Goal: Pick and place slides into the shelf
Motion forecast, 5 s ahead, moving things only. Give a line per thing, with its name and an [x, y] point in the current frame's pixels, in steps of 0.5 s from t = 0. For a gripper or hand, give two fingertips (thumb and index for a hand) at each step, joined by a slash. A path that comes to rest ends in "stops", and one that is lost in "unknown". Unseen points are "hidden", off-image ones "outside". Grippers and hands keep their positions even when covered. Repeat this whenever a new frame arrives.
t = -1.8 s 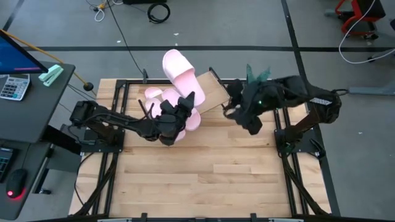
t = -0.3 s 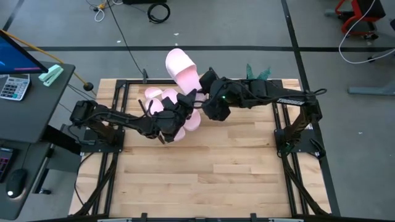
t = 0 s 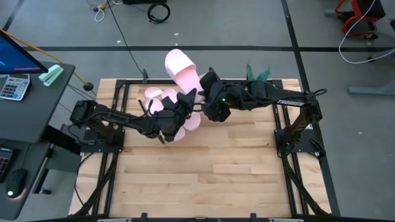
pink slide sandal: [185, 77] [185, 79] [187, 76] [189, 80] [192, 84] [194, 88] [194, 89] [194, 91] stops
robot's left gripper: [196, 90]/[196, 88] [196, 91]/[196, 88] [195, 89]/[195, 84] [196, 91]/[196, 86] [182, 81]/[180, 78] [174, 76]/[174, 77] [169, 72]/[168, 75] [163, 69]/[163, 72] stops
robot's right gripper: [201, 99]/[199, 94] [202, 93]/[201, 90] [202, 90]/[201, 88] [210, 85]/[209, 82] [209, 89]/[207, 87] [202, 94]/[200, 92] [202, 99]/[201, 96] [204, 105]/[202, 103] [204, 106]/[202, 104] [207, 107]/[205, 104] [209, 112]/[207, 109]

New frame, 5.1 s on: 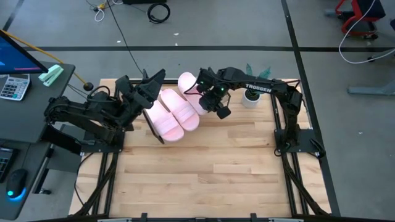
robot's left gripper: [164, 70]/[163, 73] [164, 69]/[165, 72] [159, 61]/[162, 63] [151, 61]/[158, 62] [148, 63]/[156, 64] [144, 70]/[153, 71] [142, 80]/[150, 80] [139, 85]/[148, 84] [140, 87]/[149, 87] [147, 90]/[155, 90] [147, 92]/[155, 92]
robot's right gripper: [210, 113]/[207, 110] [210, 112]/[204, 104] [212, 110]/[207, 100] [218, 104]/[218, 93] [217, 113]/[219, 103] [215, 115]/[219, 106] [216, 119]/[218, 110] [219, 106]/[220, 96] [220, 101]/[221, 92] [217, 98]/[219, 91] [215, 95]/[219, 89]

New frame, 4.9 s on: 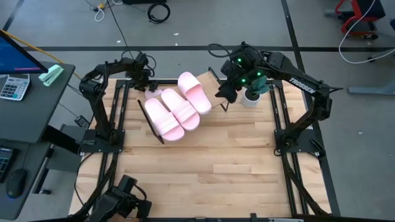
pink slide sandal: [162, 106] [162, 106] [162, 105] [164, 91] [166, 74] [167, 54] [174, 41] [188, 44] [199, 55] [207, 64] [212, 70]
human hand: [133, 220]/[133, 211] [132, 220]/[133, 212] [132, 220]/[133, 212] [131, 209]/[130, 200] [128, 198]/[127, 189] [124, 189]/[122, 181] [124, 187]/[121, 179] [136, 198]/[132, 189] [153, 207]/[149, 198] [169, 202]/[165, 193] [177, 202]/[174, 193]
robot's left gripper: [147, 92]/[155, 92] [149, 92]/[153, 93] [150, 92]/[151, 92] [150, 79]/[151, 79] [151, 59]/[153, 60] [152, 40]/[153, 41] [153, 24]/[154, 25] [170, 29]/[170, 29] [183, 34]/[184, 34] [193, 43]/[193, 43] [200, 50]/[200, 50]

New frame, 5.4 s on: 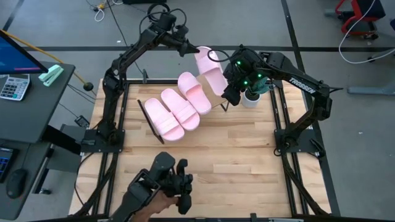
pink slide sandal: [211, 71] [210, 78] [208, 80] [207, 81] [205, 82] [205, 83] [206, 84] [207, 86] stops
human hand: [178, 200]/[175, 191] [177, 203]/[175, 194] [175, 205]/[174, 195] [174, 206]/[174, 196] [172, 206]/[173, 197] [174, 211]/[175, 200] [175, 212]/[176, 202] [176, 215]/[177, 205] [174, 213]/[175, 202] [170, 206]/[168, 194] [177, 217]/[171, 208]
robot's left gripper: [199, 51]/[199, 51] [197, 62]/[197, 63] [190, 63]/[190, 63] [193, 67]/[193, 68] [190, 66]/[191, 67] [191, 67]/[193, 69] [192, 68]/[194, 70] [193, 70]/[195, 72] [192, 69]/[194, 72] [185, 55]/[189, 58] [194, 50]/[197, 52]

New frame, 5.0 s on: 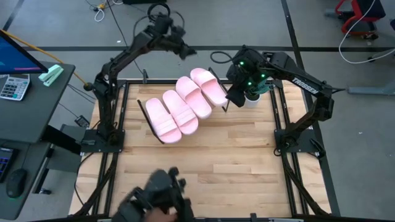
robot's left gripper: [194, 50]/[197, 52] [202, 69]/[204, 72] [190, 79]/[191, 82] [170, 98]/[170, 99] [145, 99]/[145, 100] [141, 104]/[140, 104] [134, 107]/[134, 107] [128, 110]/[128, 110] [128, 112]/[128, 112] [148, 127]/[148, 127] [154, 133]/[154, 133]
robot's right gripper: [225, 98]/[228, 93] [238, 86]/[240, 80] [243, 81]/[245, 75] stops

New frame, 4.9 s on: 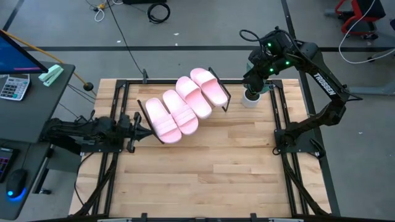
robot's right gripper: [240, 82]/[243, 77] [242, 81]/[244, 77] [256, 80]/[256, 79] [248, 84]/[248, 84] [239, 93]/[239, 93] [242, 103]/[242, 103] [247, 113]/[247, 113] [258, 109]/[258, 109] [260, 110]/[260, 110] [259, 110]/[259, 110] [249, 119]/[249, 119]

